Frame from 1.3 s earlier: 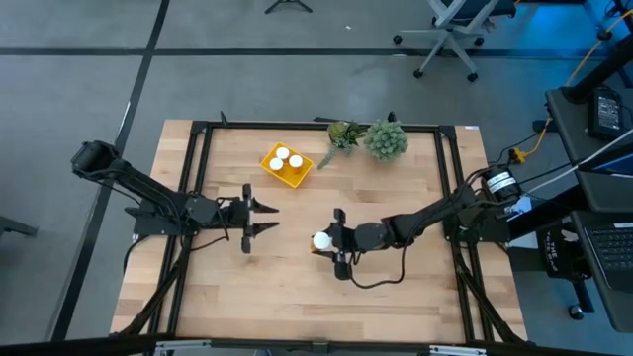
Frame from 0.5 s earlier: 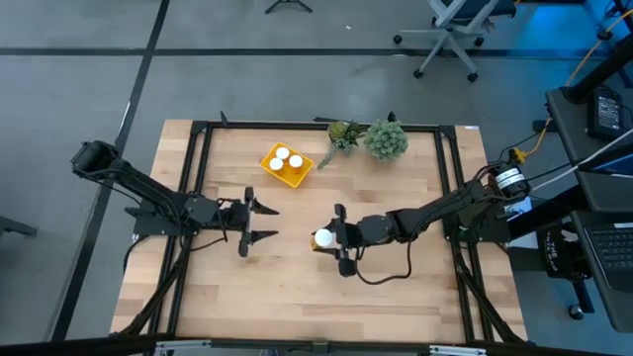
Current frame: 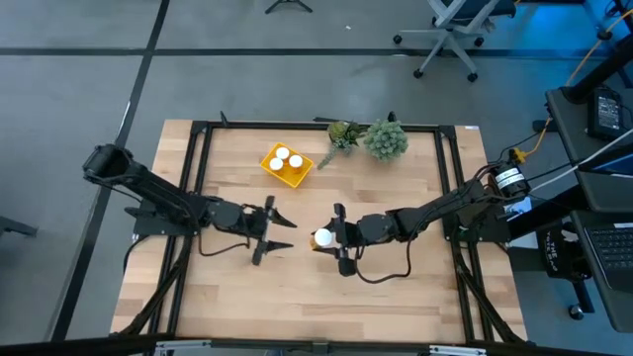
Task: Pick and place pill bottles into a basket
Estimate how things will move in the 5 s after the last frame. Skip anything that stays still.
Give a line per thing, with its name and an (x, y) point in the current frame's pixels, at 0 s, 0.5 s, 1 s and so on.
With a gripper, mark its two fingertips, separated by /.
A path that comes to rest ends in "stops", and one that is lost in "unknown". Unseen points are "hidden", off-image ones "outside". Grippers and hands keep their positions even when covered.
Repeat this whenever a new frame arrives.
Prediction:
robot's left gripper: (296, 227)/(293, 244) (314, 230)/(311, 249) (323, 229)/(320, 248) (324, 230)/(321, 248) (325, 231)/(321, 249) (325, 227)/(323, 245) (325, 226)/(324, 242) (325, 228)/(324, 240) (324, 227)/(322, 240) stops

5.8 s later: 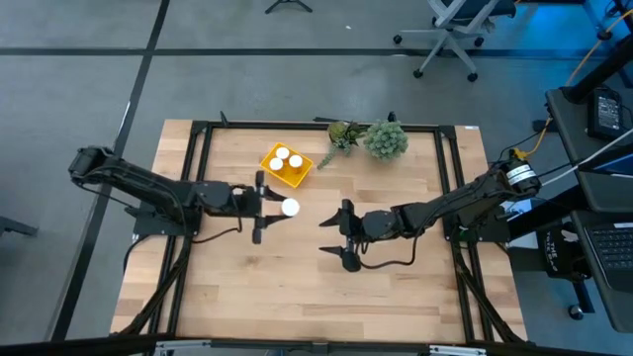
orange pill bottle with white cap: (290, 208) (283, 199) (286, 186) (289, 174) (292, 166) (289, 166) (287, 166) (289, 166) stops
robot's left gripper: (293, 201)/(293, 215) (287, 193)/(287, 206) (286, 191)/(287, 203) (286, 170)/(290, 181) (295, 163)/(300, 172) (291, 162)/(297, 170) (288, 162)/(294, 170) (291, 162)/(297, 170) (289, 161)/(296, 168) (293, 162)/(299, 170) (292, 161)/(300, 171)
robot's right gripper: (319, 249)/(320, 227) (318, 255)/(319, 233) (311, 253)/(313, 233) (317, 239)/(318, 234) (326, 235)/(326, 234) (326, 235)/(326, 234) (324, 227)/(325, 226) stops

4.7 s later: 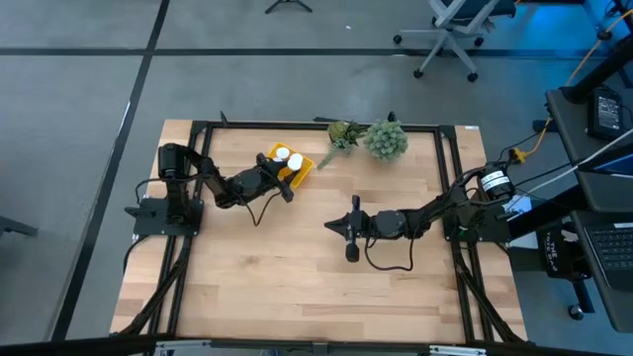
robot's left gripper: (293, 162)/(299, 170) (292, 161)/(300, 171) (293, 161)/(301, 171) (297, 158)/(304, 170) (285, 166)/(290, 178) (276, 186)/(276, 189) (253, 180)/(253, 180) stops
robot's right gripper: (324, 226)/(324, 225) (324, 226)/(324, 225) (324, 226)/(324, 225) (324, 226)/(325, 225) (325, 226)/(325, 225) (325, 222)/(325, 221) (335, 207)/(335, 207) (337, 209)/(337, 208) (343, 212)/(343, 212) (345, 214)/(345, 214) (375, 197)/(375, 197)

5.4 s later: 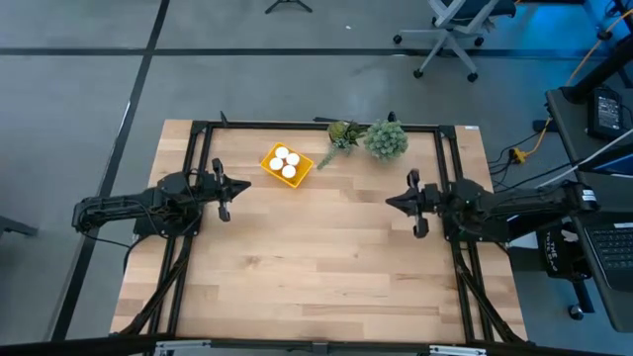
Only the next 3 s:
robot's right gripper: (386, 201)/(386, 201) (383, 214)/(383, 214) (385, 213)/(385, 212) (396, 215)/(396, 215) stops

